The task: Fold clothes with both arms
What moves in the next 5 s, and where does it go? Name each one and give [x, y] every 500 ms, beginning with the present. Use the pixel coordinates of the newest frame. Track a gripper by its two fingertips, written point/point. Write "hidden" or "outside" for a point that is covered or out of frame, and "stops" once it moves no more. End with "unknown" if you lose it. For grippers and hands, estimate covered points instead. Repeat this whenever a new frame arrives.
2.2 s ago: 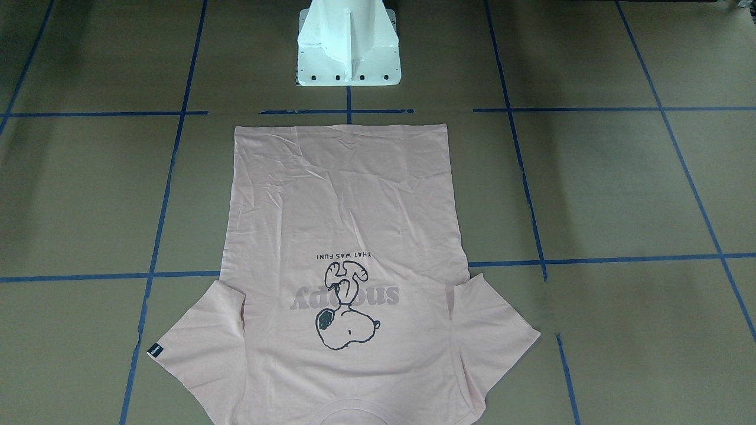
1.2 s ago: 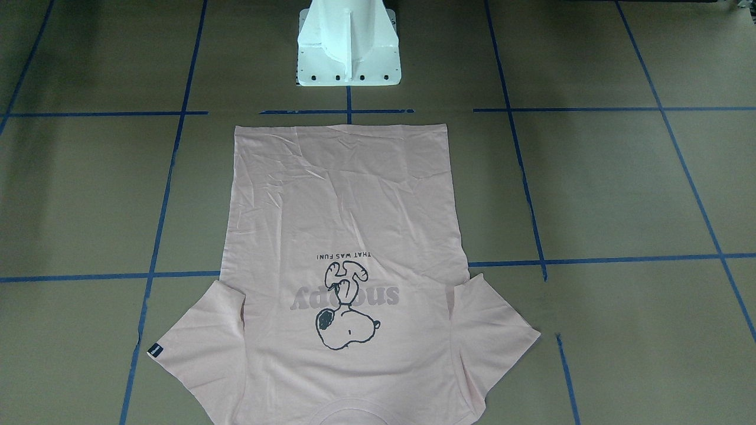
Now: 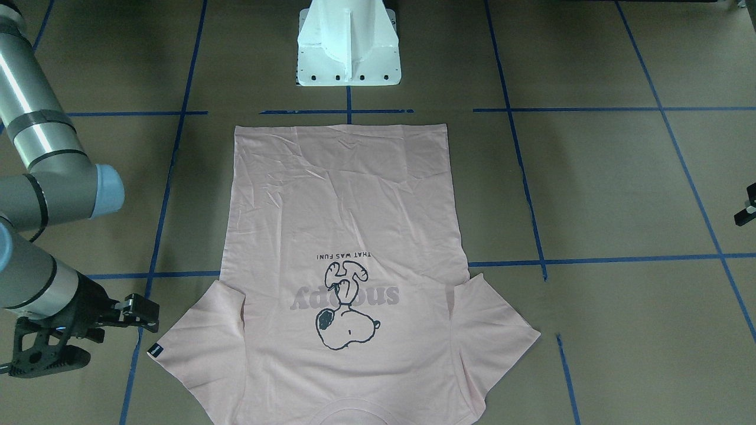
robot's left gripper: outside/[739, 224] outside/[739, 225] outside/[739, 224] outside/[739, 224] outside/[739, 224] outside/[739, 224] outside/[742, 224] outside/[743, 224] outside/[712, 241] [624, 281]/[578, 276] [557, 310]/[514, 310]
robot's right gripper: [155, 328]/[104, 338] [175, 341]/[125, 351] [176, 345]/[130, 354] [173, 346]/[143, 352] [168, 352]/[166, 352] [203, 350]/[202, 350] [284, 342]/[283, 342] [306, 344]/[294, 349] [312, 327]/[269, 335] [239, 293]/[187, 292] [156, 265]/[102, 271]

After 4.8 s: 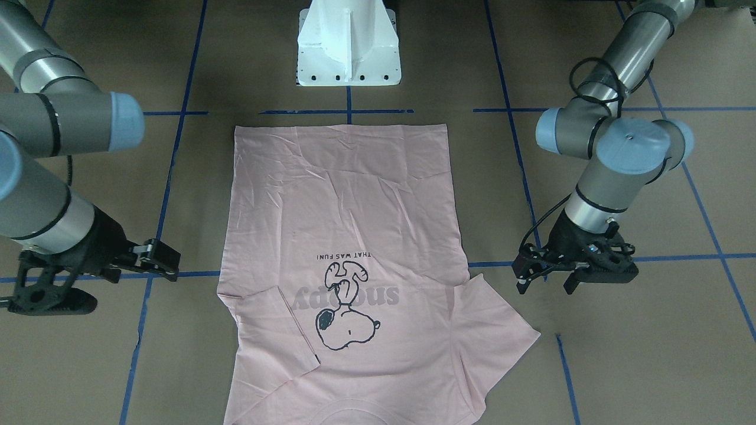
robot's left gripper: [566, 294]/[522, 293] [554, 330]/[514, 331] [556, 335]/[519, 337] [550, 339]/[520, 340] [531, 342]/[530, 342] [493, 344]/[492, 344] [420, 342]/[419, 342] [404, 341]/[403, 341] [396, 336]/[378, 339] [419, 279]/[375, 283] [457, 210]/[415, 209]
robot's right gripper: [175, 275]/[121, 277] [149, 258]/[95, 266] [149, 258]/[95, 266] [148, 258]/[94, 266] [147, 259]/[94, 266] [146, 260]/[92, 267] [143, 260]/[90, 268] [141, 261]/[88, 268] [141, 262]/[88, 268] [136, 236]/[85, 240] [180, 174]/[134, 174]

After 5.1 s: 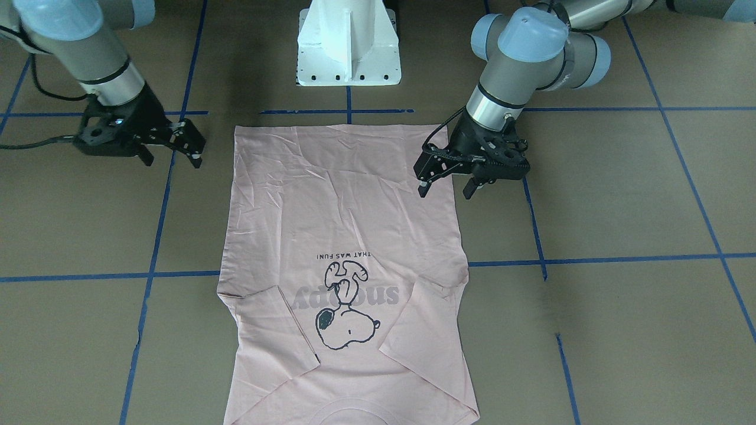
robot's left gripper: [463, 200]/[421, 198] [470, 186]/[430, 184] [465, 182]/[425, 180] [455, 177]/[415, 175] [453, 177]/[413, 175] [451, 175]/[411, 173] [450, 175]/[410, 173] [447, 167]/[409, 167] [446, 129]/[413, 137] stops
robot's right gripper: [198, 166]/[154, 164] [259, 139]/[220, 138] [267, 139]/[229, 137] [255, 138]/[218, 135] [254, 137]/[218, 133] [250, 136]/[227, 134] [241, 134]/[240, 134] [247, 127]/[246, 127] stops

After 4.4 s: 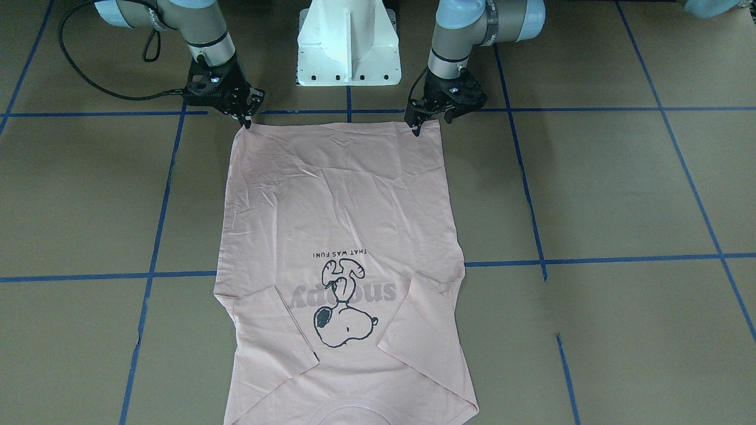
pink Snoopy T-shirt: [344, 281] [344, 281] [344, 281] [344, 281] [344, 272] [346, 250] [347, 229] [349, 224] [351, 247] [353, 268] [355, 273]
robot's left gripper: [445, 125]/[416, 136] [447, 126]/[419, 138] [447, 126]/[419, 138] [441, 129]/[423, 137] [432, 130]/[432, 130] [432, 113]/[431, 114] [430, 68]/[429, 69] [438, 54]/[437, 54] [450, 93]/[449, 93] [466, 168]/[465, 168] [494, 257]/[493, 258]
robot's right gripper: [248, 127]/[247, 127] [248, 127]/[247, 127] [248, 128]/[247, 128] [248, 128]/[247, 128] [248, 127]/[247, 127] [249, 113]/[248, 114] [242, 71]/[241, 72] [245, 64]/[243, 65] [243, 126]/[242, 126] [244, 219]/[243, 219] [245, 307]/[244, 307]

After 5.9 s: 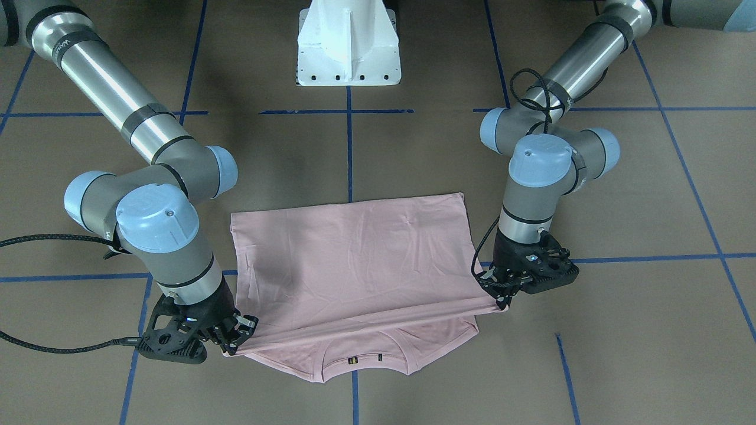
pink Snoopy T-shirt: [357, 283] [357, 283] [357, 284] [358, 284] [358, 284] [358, 284] [358, 284] [356, 283] [353, 280] [339, 260] [313, 218]
robot's left gripper: [502, 309]/[501, 309] [489, 311]/[488, 311] [500, 307]/[476, 313] [506, 299]/[464, 309] [489, 288]/[448, 296] [474, 277]/[434, 285] [472, 275]/[431, 283] [472, 275]/[432, 283] [472, 275]/[432, 283] [471, 275]/[430, 283] [459, 263]/[418, 269]
robot's right gripper: [234, 351]/[232, 351] [241, 348]/[240, 348] [247, 342]/[224, 341] [253, 294]/[206, 296] [263, 234]/[220, 234] [263, 224]/[221, 224] [260, 225]/[220, 225] [254, 226]/[232, 226] [250, 221]/[242, 221] [234, 180]/[232, 180] [234, 92]/[233, 92]

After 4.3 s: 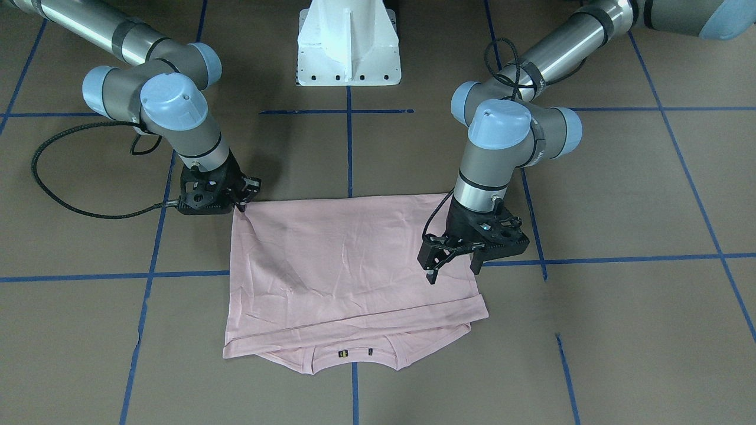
pink Snoopy T-shirt: [351, 279] [324, 236] [298, 194] [278, 162] [278, 162] [278, 162] [279, 163] [288, 169] [296, 175] [320, 204] [341, 233]
robot's left gripper: [472, 275]/[431, 283] [466, 271]/[425, 278] [453, 256]/[412, 260] [433, 215]/[394, 220] [411, 155]/[378, 166] [407, 151]/[379, 162] [407, 156]/[384, 165] [396, 165]/[396, 165] [414, 189]/[413, 189] [432, 251]/[431, 251] [425, 317]/[425, 317]
robot's right gripper: [242, 207]/[241, 207] [227, 128]/[226, 128] [247, 61]/[243, 62] [263, 58]/[235, 62] [257, 84]/[218, 89] [251, 92]/[212, 97] [249, 94]/[210, 98] [249, 94]/[210, 98] [248, 95]/[209, 100] [247, 97]/[207, 101] [244, 106]/[205, 109]

